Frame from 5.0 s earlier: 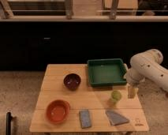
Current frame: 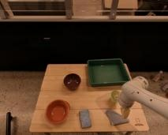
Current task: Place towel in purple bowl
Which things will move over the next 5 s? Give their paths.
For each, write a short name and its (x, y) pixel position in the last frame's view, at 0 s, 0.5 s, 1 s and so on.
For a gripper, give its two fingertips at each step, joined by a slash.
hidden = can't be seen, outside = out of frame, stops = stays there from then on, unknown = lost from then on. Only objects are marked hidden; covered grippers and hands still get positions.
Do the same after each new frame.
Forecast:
robot's right gripper: (123, 116)/(115, 97) (121, 117)/(114, 98) (120, 110)/(114, 91) (122, 109)/(115, 90) (129, 126)/(118, 104) outside/(112, 113) (117, 131)/(107, 110) (118, 127)/(110, 107) (116, 126)/(110, 109) (114, 120)/(112, 114) (114, 118)/(113, 116)

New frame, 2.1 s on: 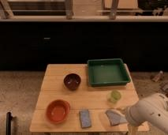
gray towel: (116, 118) (116, 118) (117, 118) (117, 118) (118, 119) (119, 119) (119, 118) (116, 114) (113, 109) (111, 105) (108, 101)
robot's right gripper: (129, 130)/(118, 107) outside/(110, 113) (117, 129)/(108, 109) (118, 127)/(110, 107) (116, 124)/(110, 110) (114, 119)/(112, 114) (114, 117)/(113, 116) (116, 115)/(115, 113) (116, 111)/(116, 110) (116, 107)/(115, 105) (113, 102)/(112, 100)

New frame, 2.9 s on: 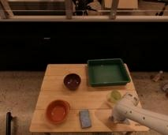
gray towel: (119, 119) (117, 114) (114, 110) (111, 106) (109, 102) (106, 97) (104, 93) (101, 89) (98, 85) (96, 80) (93, 76)
robot's right gripper: (114, 118)/(113, 116) (116, 115)/(115, 113) (116, 112)/(115, 111) (116, 108)/(115, 106) (113, 102)/(112, 101) (109, 99)/(109, 97) (105, 94)/(104, 93) (98, 89)/(98, 87) (93, 84)/(93, 82) (91, 80)/(91, 79) (86, 77)/(86, 76)

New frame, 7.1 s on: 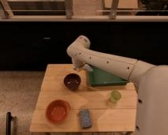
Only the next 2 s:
gray towel: (84, 67) (82, 66) (80, 66) (79, 66) (79, 65)
robot's right gripper: (77, 68)/(77, 67) (74, 68)/(73, 67) (73, 68)/(72, 67) (73, 68)/(72, 67) (71, 67)/(70, 66)

